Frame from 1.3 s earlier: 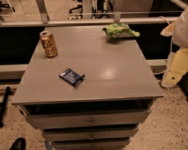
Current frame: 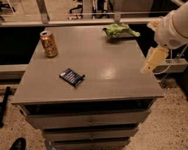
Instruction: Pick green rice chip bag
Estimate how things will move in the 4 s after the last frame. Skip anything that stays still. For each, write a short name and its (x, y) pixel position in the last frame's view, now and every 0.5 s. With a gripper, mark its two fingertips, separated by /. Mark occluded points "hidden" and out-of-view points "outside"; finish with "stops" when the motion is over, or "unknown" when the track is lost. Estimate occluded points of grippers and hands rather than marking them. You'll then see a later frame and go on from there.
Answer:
robot gripper: (143, 71)/(148, 25) (135, 54)/(144, 13) (126, 43)/(139, 8) (118, 37)/(134, 8) (112, 38)/(128, 12) (111, 40)/(125, 16) (111, 38)/(120, 22) (112, 35)/(119, 24) (114, 33)/(120, 24)

